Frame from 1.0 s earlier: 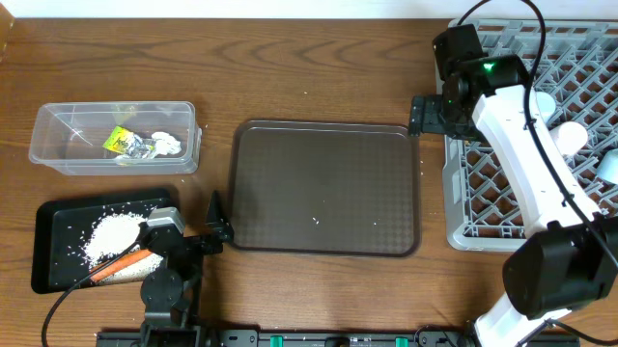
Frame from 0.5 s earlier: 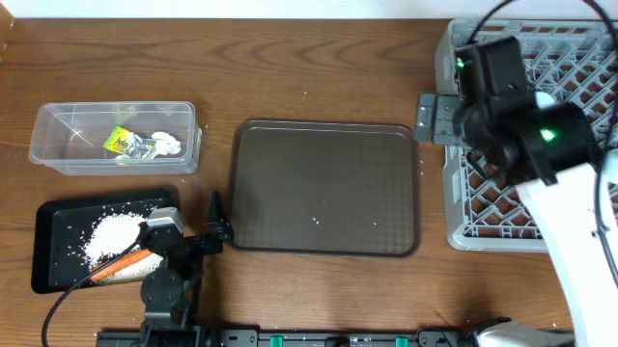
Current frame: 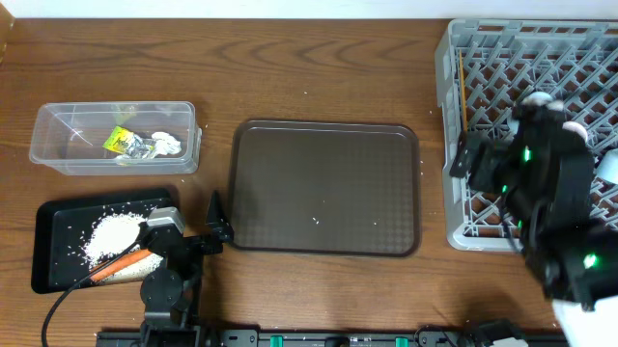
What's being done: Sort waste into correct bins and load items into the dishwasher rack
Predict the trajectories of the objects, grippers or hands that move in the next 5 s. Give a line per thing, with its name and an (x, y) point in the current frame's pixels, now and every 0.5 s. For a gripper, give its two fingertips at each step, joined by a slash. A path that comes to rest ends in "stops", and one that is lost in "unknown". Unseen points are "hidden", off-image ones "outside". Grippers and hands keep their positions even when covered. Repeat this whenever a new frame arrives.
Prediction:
right gripper: (463, 132)/(520, 138) (456, 174)/(514, 179) (451, 191)/(506, 192) (449, 195)/(505, 192) stops

